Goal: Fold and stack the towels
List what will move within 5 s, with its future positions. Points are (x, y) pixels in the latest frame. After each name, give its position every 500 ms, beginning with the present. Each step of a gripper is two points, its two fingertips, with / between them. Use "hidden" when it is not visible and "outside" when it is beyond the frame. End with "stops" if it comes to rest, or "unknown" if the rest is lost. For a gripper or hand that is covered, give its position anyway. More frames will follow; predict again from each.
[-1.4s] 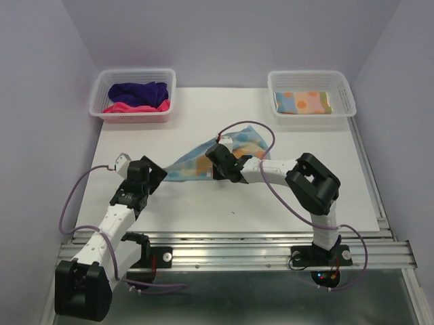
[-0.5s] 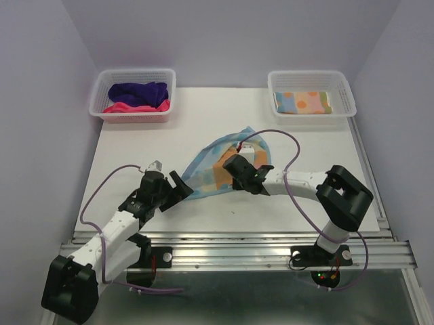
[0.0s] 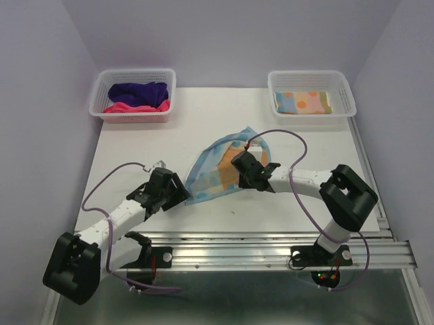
blue polka-dot towel: (227, 167) (227, 164) (227, 160) (228, 156) (222, 152) (217, 154) (231, 157) (235, 147) (227, 126) (227, 130) (225, 131)
robot's left gripper: (177, 202)/(189, 195) (186, 202)/(193, 200) (191, 199)/(191, 199) (199, 172)/(199, 172) (197, 122)/(197, 122) (192, 121)/(192, 121) (191, 113)/(191, 113) (200, 101)/(200, 101) (193, 75)/(193, 75) (190, 90)/(190, 90) (183, 90)/(183, 90)
robot's right gripper: (244, 181)/(244, 181) (244, 181)/(244, 181) (244, 180)/(244, 180) (239, 169)/(239, 169) (243, 128)/(243, 128) (249, 121)/(249, 121) (253, 114)/(253, 114) (262, 92)/(262, 92) (258, 86)/(258, 86) (248, 87)/(248, 87) (238, 84)/(238, 84)

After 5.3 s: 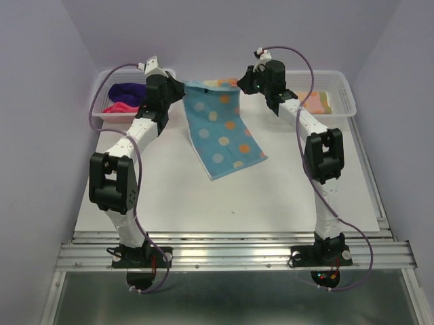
blue polka-dot towel: (222, 129) (224, 137) (226, 144) (226, 145) (226, 146) (227, 147) stops
robot's left gripper: (182, 84)/(182, 84) (189, 121)/(189, 121) (198, 145)/(198, 145) (202, 158)/(202, 158) (205, 166)/(205, 166) (208, 173)/(208, 173) (209, 176)/(209, 176) (200, 179)/(215, 172) (183, 141)/(201, 133) (181, 141)/(198, 135) (182, 139)/(194, 135)
robot's right gripper: (237, 83)/(237, 83) (241, 111)/(241, 111) (248, 127)/(248, 127) (253, 141)/(253, 141) (256, 145)/(256, 145) (258, 147)/(258, 147) (259, 152)/(261, 152) (253, 154)/(270, 155) (238, 116)/(255, 113) (237, 127)/(253, 122) (237, 122)/(249, 118)

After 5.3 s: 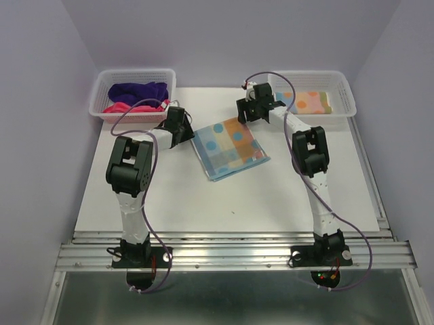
blue polka-dot towel: (229, 148) (229, 148) (229, 150) (229, 150) (229, 150) (229, 150) (229, 150) (232, 155) (235, 160) stops
robot's left gripper: (185, 137)/(192, 134) (190, 136)/(190, 136) (190, 131)/(190, 131) (193, 138)/(193, 138) (188, 132)/(194, 130) (187, 137)/(194, 134) (194, 135)/(194, 135) (202, 143)/(202, 143) (206, 161)/(206, 161) (208, 166)/(208, 166) (206, 175)/(218, 173)
robot's right gripper: (238, 120)/(248, 117) (240, 119)/(240, 119) (240, 121)/(240, 121) (243, 123)/(243, 123) (243, 121)/(243, 121) (242, 123)/(242, 123) (242, 123)/(242, 123) (248, 133)/(248, 133) (256, 142)/(256, 142) (262, 145)/(262, 145) (262, 153)/(270, 152)

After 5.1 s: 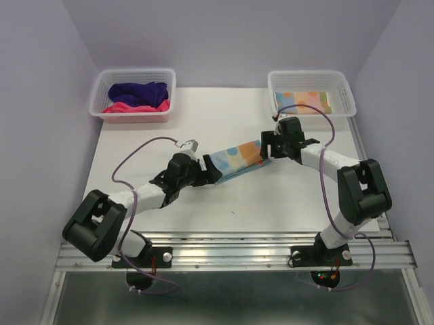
blue polka-dot towel: (237, 161) (236, 162) (237, 162) (236, 162) (236, 153) (244, 119) (258, 101) (270, 90) (280, 81) (289, 85) (295, 93)
robot's left gripper: (205, 175)/(221, 173) (196, 171)/(214, 168) (193, 173)/(211, 169) (192, 172)/(211, 169) (189, 172)/(208, 168) (186, 161)/(206, 156) (184, 157)/(205, 152) (185, 157)/(205, 153) (185, 156)/(205, 152) stops
robot's right gripper: (260, 154)/(276, 152) (255, 144)/(274, 143) (257, 155)/(271, 154) (256, 159)/(262, 158) (263, 144)/(264, 144) (259, 95)/(259, 95) (281, 78)/(281, 78) (291, 70)/(292, 70) (310, 66)/(310, 66) (317, 77)/(318, 77) (317, 86)/(317, 85)

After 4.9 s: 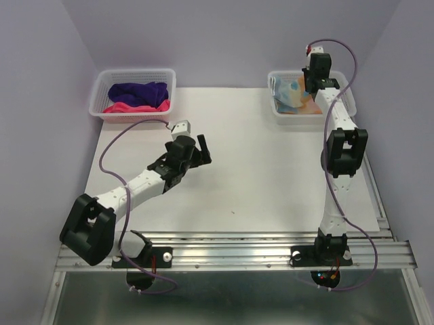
blue polka-dot towel: (294, 92) (300, 96) (306, 100) stops
purple towel: (139, 93) (139, 93) (139, 93) (139, 93) (139, 93) (140, 95) (140, 96) (140, 96) (140, 95) (139, 72) (205, 83)
robot's left gripper: (188, 156)/(209, 153) (188, 155)/(209, 152) (188, 152)/(209, 148) (149, 114)/(169, 104) (134, 100)/(151, 92) (136, 111)/(155, 105) (128, 94)/(147, 88) (135, 99)/(148, 93) (142, 88)/(142, 88) (129, 35)/(129, 35) (209, 46)/(209, 46)
robot's right gripper: (316, 84)/(317, 84) (325, 86)/(326, 86) (317, 87)/(339, 85) (301, 96)/(324, 95) (287, 138)/(308, 145) (287, 142)/(307, 150) (286, 145)/(306, 152) (284, 149)/(303, 156) (282, 152)/(301, 158) (282, 144)/(302, 151) (288, 143)/(307, 150)

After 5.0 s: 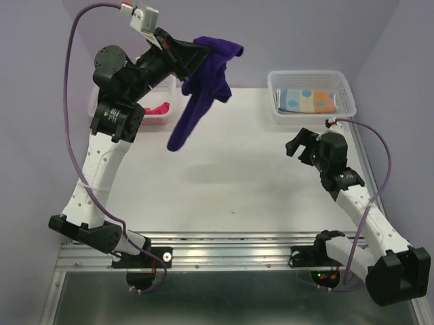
purple towel: (205, 83) (245, 139) (233, 156) (221, 172) (218, 175) (217, 173) (216, 172) (216, 169) (216, 166) (236, 151) (246, 159)
robot's left gripper: (209, 46)/(209, 46) (195, 115)/(211, 118) (169, 159)/(187, 149) (201, 172)/(219, 168) (201, 176)/(219, 172) (215, 182)/(233, 183) (244, 186)/(259, 196) (248, 183)/(255, 188) (247, 176)/(247, 176) (227, 113)/(227, 113) (216, 122)/(216, 122)
robot's right gripper: (288, 143)/(307, 150) (295, 147)/(315, 156) (275, 161)/(295, 168) (266, 184)/(282, 186) (261, 188)/(273, 189) (264, 186)/(264, 186) (260, 186)/(260, 186) (258, 187)/(258, 187) (264, 186)/(264, 186) (272, 120)/(272, 120) (289, 95)/(289, 95)

